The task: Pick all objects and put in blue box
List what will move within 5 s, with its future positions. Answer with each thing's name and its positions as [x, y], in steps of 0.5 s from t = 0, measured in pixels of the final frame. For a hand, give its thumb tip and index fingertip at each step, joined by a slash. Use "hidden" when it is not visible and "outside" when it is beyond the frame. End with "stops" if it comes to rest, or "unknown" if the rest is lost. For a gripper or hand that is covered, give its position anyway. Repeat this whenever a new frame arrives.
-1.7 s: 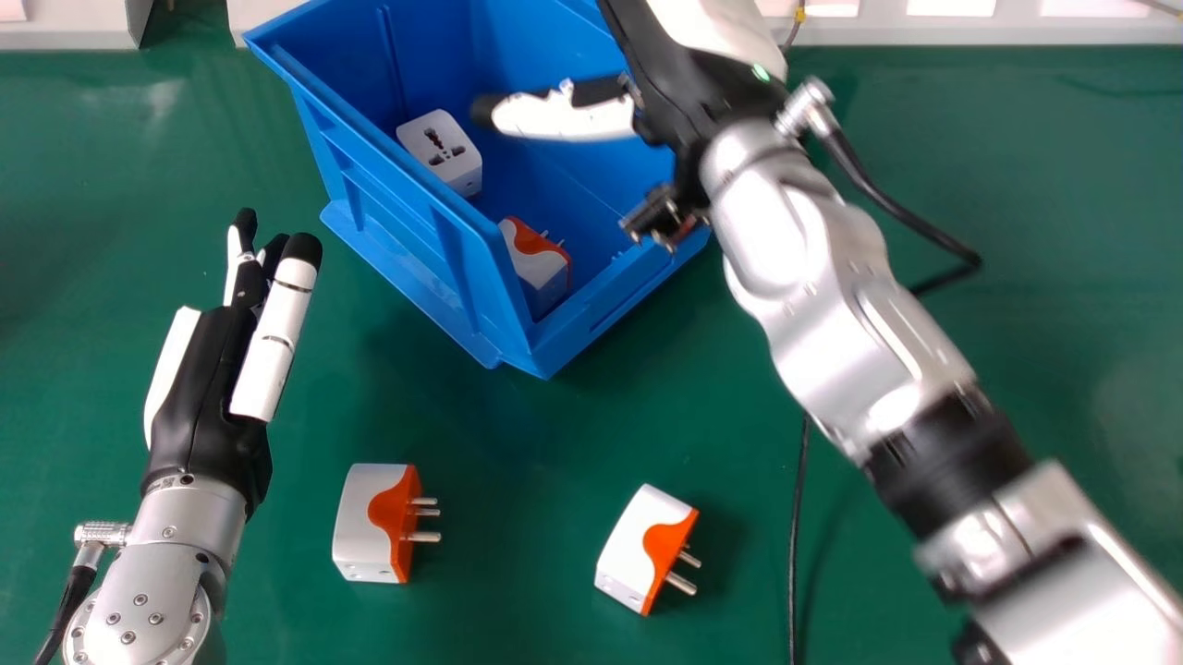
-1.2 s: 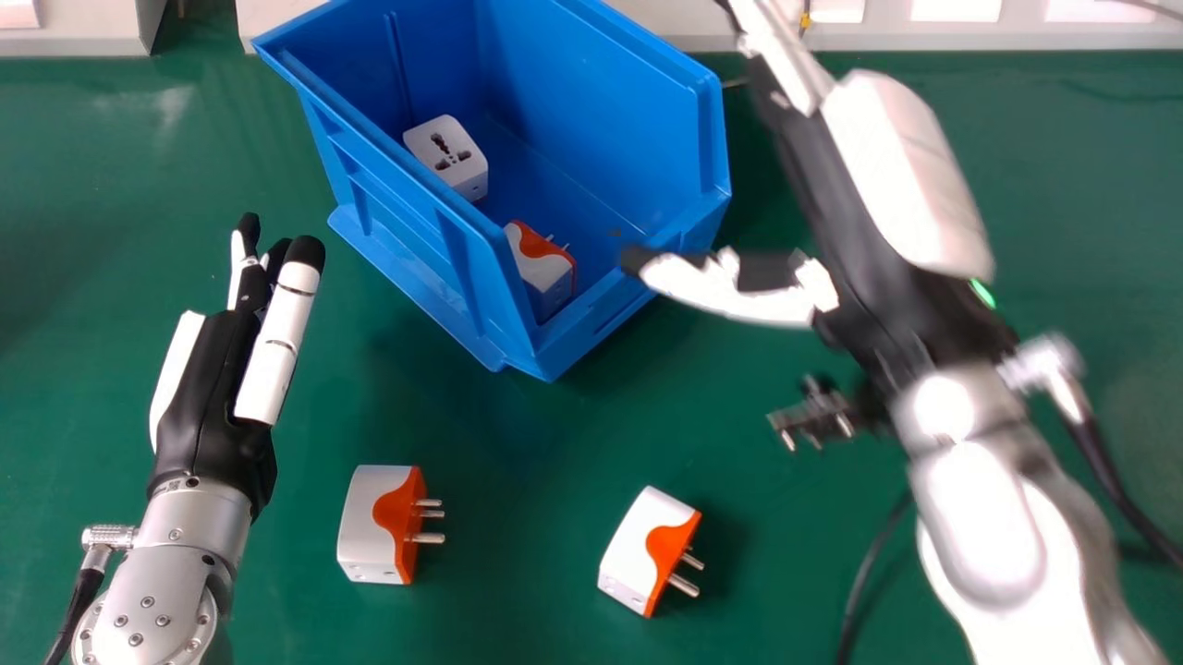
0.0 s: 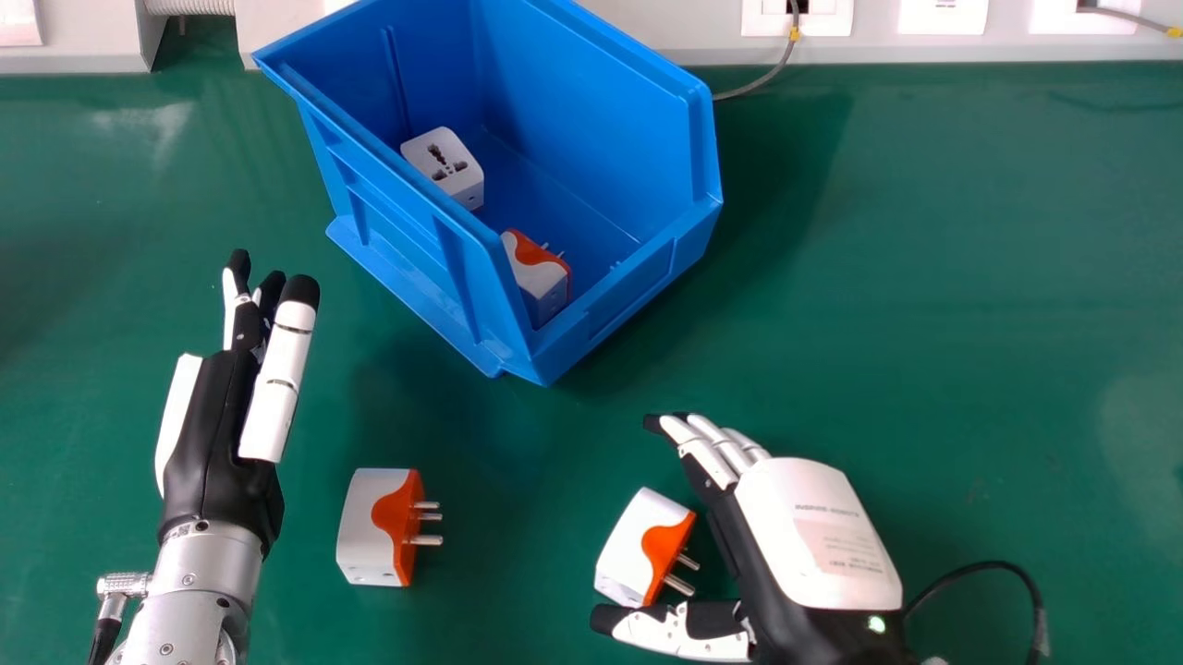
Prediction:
white and orange plug adapter: [645, 550] [645, 543] [645, 536] [643, 536] [651, 519] [636, 547] [638, 562] [734, 514] [750, 273] [634, 107] [519, 116]
right robot hand: [597, 619]/[649, 423] [596, 611]/[640, 425] [595, 602]/[632, 427] [608, 604]/[625, 436] [627, 587]/[630, 458] [610, 626]/[616, 491] [610, 643]/[619, 499] [697, 591]/[719, 451] [704, 357]/[734, 203] [604, 192]/[616, 30] [512, 192]/[497, 50]

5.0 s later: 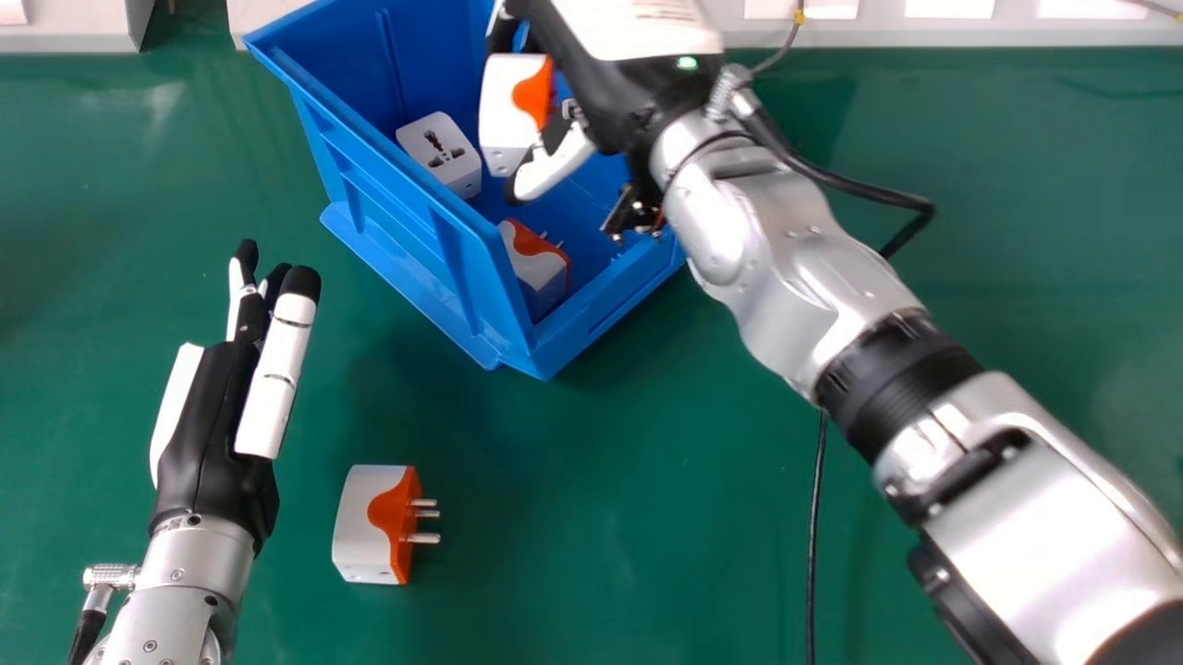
white and orange plug adapter: [519, 116] [530, 147] [533, 168] [541, 182] [555, 197] [568, 211] [566, 214] [559, 222] [554, 225] [560, 223] [566, 220]
left robot hand: [305, 273]/[248, 244] [306, 275]/[249, 245] [309, 272]/[249, 243] [317, 267]/[255, 240] [327, 263]/[264, 237] [338, 259]/[274, 233] [340, 257]/[279, 232] [323, 251]/[263, 224] [290, 252]/[232, 226] [269, 254]/[207, 231] [248, 256]/[182, 236]
right robot hand: [512, 192]/[497, 50] [531, 218]/[512, 84] [539, 240]/[516, 109] [537, 237]/[520, 93] [533, 220]/[528, 55] [529, 203]/[536, 17] [592, 261]/[618, 45] [653, 417]/[678, 193] [609, 538]/[568, 337] [559, 596]/[461, 404] [509, 653]/[354, 471]

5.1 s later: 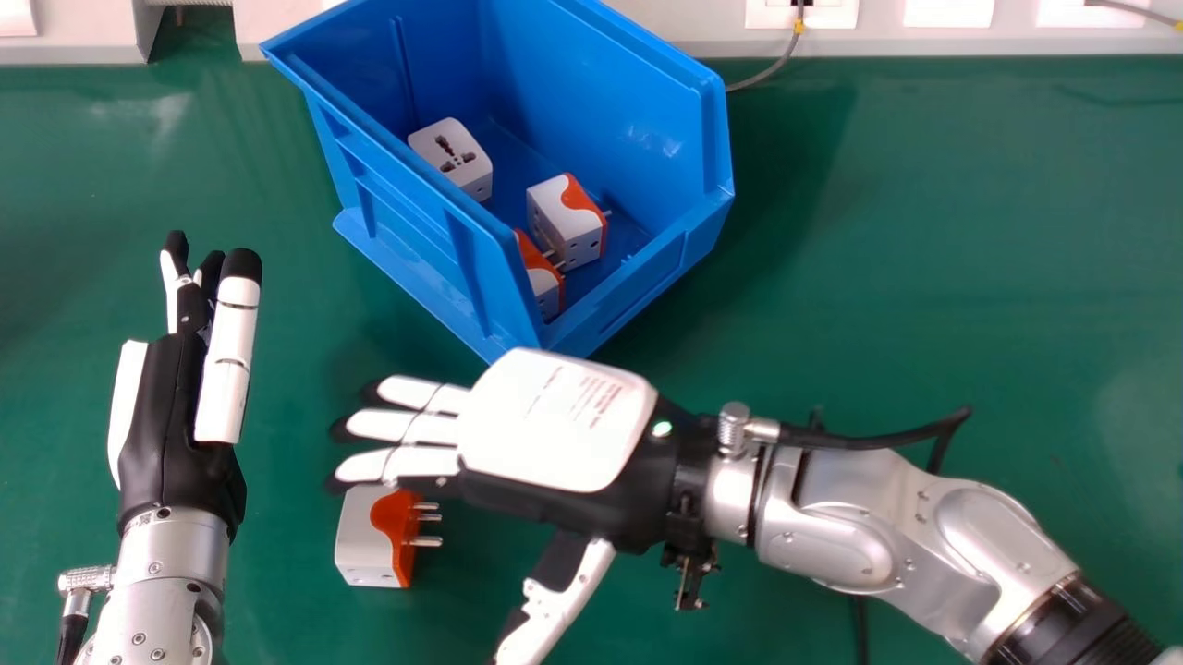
left robot hand: [244, 257]/[177, 236] [238, 257]/[171, 240] [235, 254]/[168, 240] [239, 253]/[171, 239] [245, 252]/[178, 237] [251, 250]/[184, 234] [258, 247]/[189, 231] [264, 245]/[194, 227] [270, 243]/[199, 224] stops
right robot hand: [499, 663]/[333, 484] [453, 654]/[270, 559] [472, 600]/[287, 552] [489, 591]/[295, 530] [494, 617]/[284, 510] [492, 631]/[277, 505] [487, 635]/[274, 510] [483, 639]/[271, 515] [479, 639]/[275, 518] [475, 636]/[285, 519] [466, 615]/[323, 545]

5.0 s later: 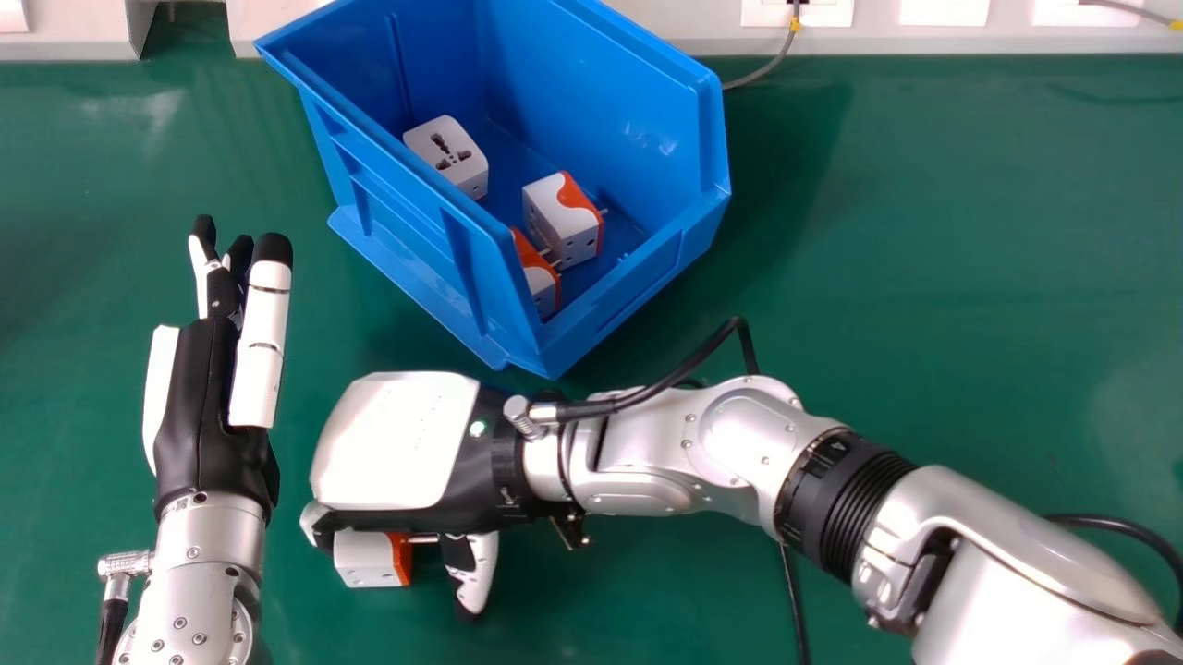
white and orange plug adapter: [379, 528] [449, 523] [475, 521] [499, 536] [582, 480] [665, 423] [696, 336] [649, 200] [562, 134] [505, 130] [495, 135]
left robot hand: [275, 240]/[203, 220] [272, 236]/[201, 216] [274, 236]/[203, 214] [268, 236]/[200, 216] [263, 239]/[197, 221] [258, 242]/[194, 226] [256, 243]/[193, 227] [259, 240]/[195, 222] [261, 243]/[196, 224] [258, 249]/[194, 230] [253, 254]/[190, 233]
right robot hand: [466, 615]/[323, 545] [468, 600]/[384, 539] [481, 608]/[403, 534] [451, 626]/[410, 514] [518, 548]/[505, 434] [585, 470]/[599, 354] [606, 369]/[639, 253] [559, 235]/[594, 118] [477, 169]/[507, 64] [424, 163]/[456, 69] [415, 164]/[453, 75]

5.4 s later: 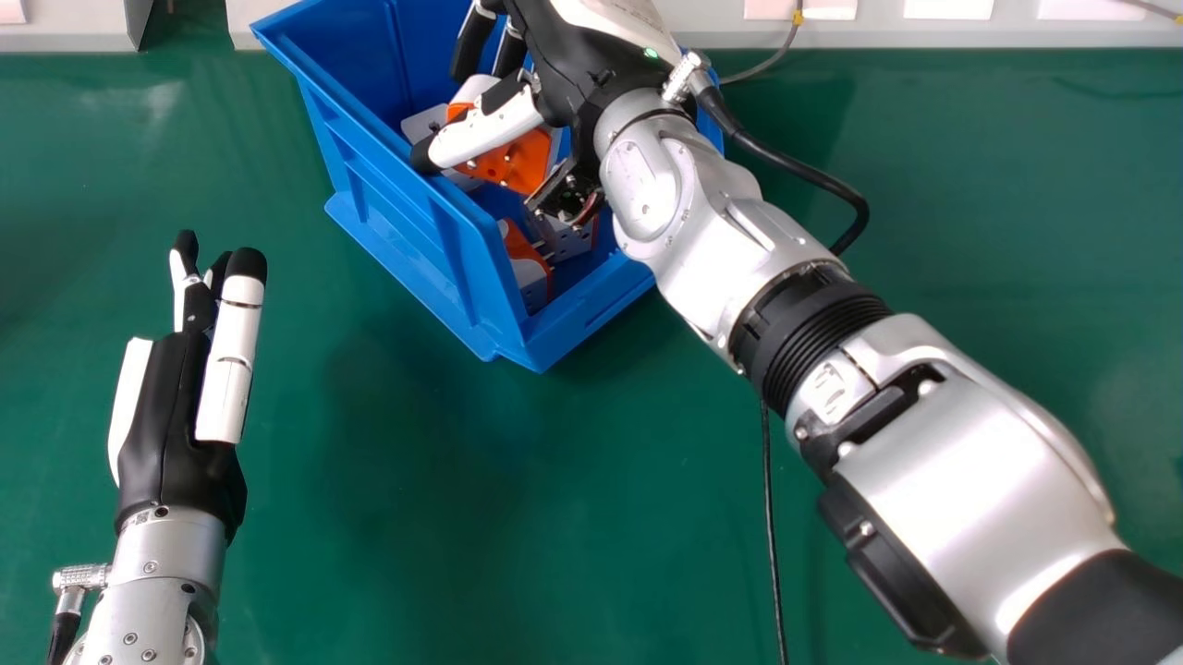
white and orange plug adapter: [499, 135] [516, 134] [532, 133] [527, 184] [486, 194] [494, 196] [494, 200] [496, 204] stops
left robot hand: [248, 255]/[187, 235] [252, 252]/[189, 230] [257, 249]/[192, 225] [261, 251]/[194, 229] [263, 251]/[197, 229] [264, 252]/[200, 230] [262, 266]/[201, 247] [246, 272]/[189, 253] [218, 258]/[166, 232] [219, 264]/[164, 235] [224, 280]/[160, 236]
right robot hand: [418, 161]/[458, 74] [433, 153]/[478, 76] [449, 146]/[497, 78] [463, 180]/[502, 110] [420, 117]/[508, 31] [448, 81]/[535, 8] [626, 137]/[671, 46] [960, 177]/[839, 135] [1177, 188]/[983, 130] [1129, 195]/[1000, 147] [995, 275]/[991, 192]

